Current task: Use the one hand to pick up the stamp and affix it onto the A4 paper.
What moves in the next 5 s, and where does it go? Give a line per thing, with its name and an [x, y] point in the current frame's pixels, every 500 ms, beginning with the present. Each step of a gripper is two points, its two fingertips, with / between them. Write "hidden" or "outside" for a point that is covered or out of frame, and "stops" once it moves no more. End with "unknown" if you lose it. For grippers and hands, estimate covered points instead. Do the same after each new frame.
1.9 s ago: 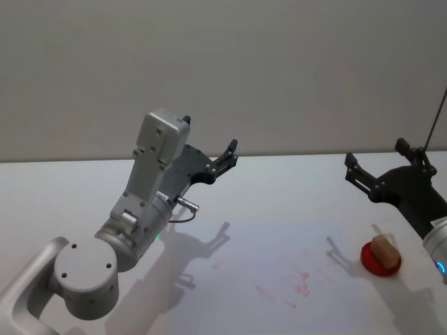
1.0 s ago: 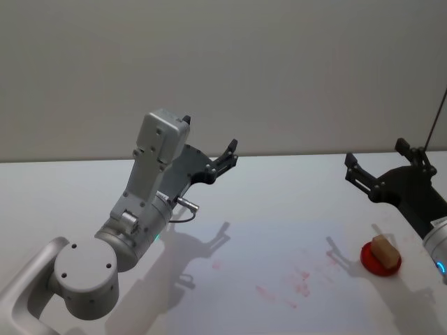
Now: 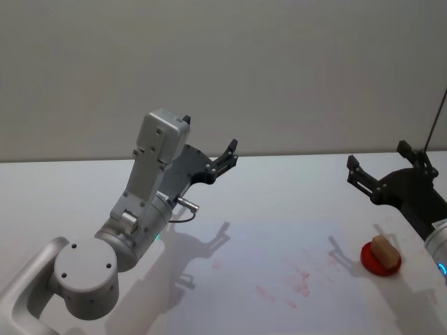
robot's right gripper: [351, 163]/[398, 149] [365, 189]/[412, 175] [373, 215]/[418, 198] [375, 230]/[419, 214] [372, 245]/[415, 230] [369, 253]/[411, 238] [364, 256]/[405, 241] [362, 256]/[404, 242] [364, 252]/[399, 240] [374, 248]/[391, 242] [379, 242]/[388, 238]

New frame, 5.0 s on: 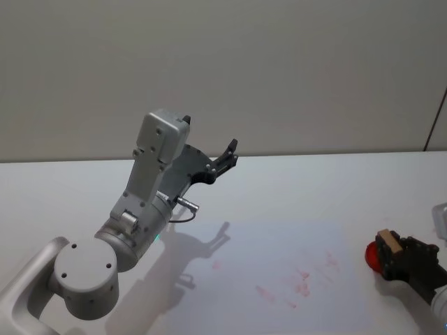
wooden block stamp: [389, 246] [363, 244] [337, 242] [323, 243] [312, 244] [309, 245] [309, 246] [309, 245] [313, 229] [335, 225] [363, 234]
robot's right gripper: [379, 242]/[388, 238] [362, 230]/[371, 226] [327, 235]/[336, 231] [306, 242]/[315, 237] [300, 241]/[309, 237] [299, 243]/[308, 238] [299, 245]/[308, 240] [300, 244]/[308, 239] [301, 225]/[310, 220] [322, 220]/[331, 215] [357, 227]/[367, 222]

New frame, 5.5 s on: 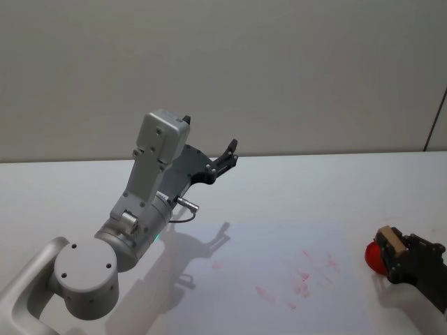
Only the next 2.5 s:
wooden block stamp: [392, 245] [393, 248] [394, 251] stops
robot's right gripper: [379, 239]/[389, 235] [388, 247]/[397, 243] [387, 249]/[396, 245] [385, 249]/[394, 245] [380, 248]/[395, 242] [369, 244]/[403, 232]

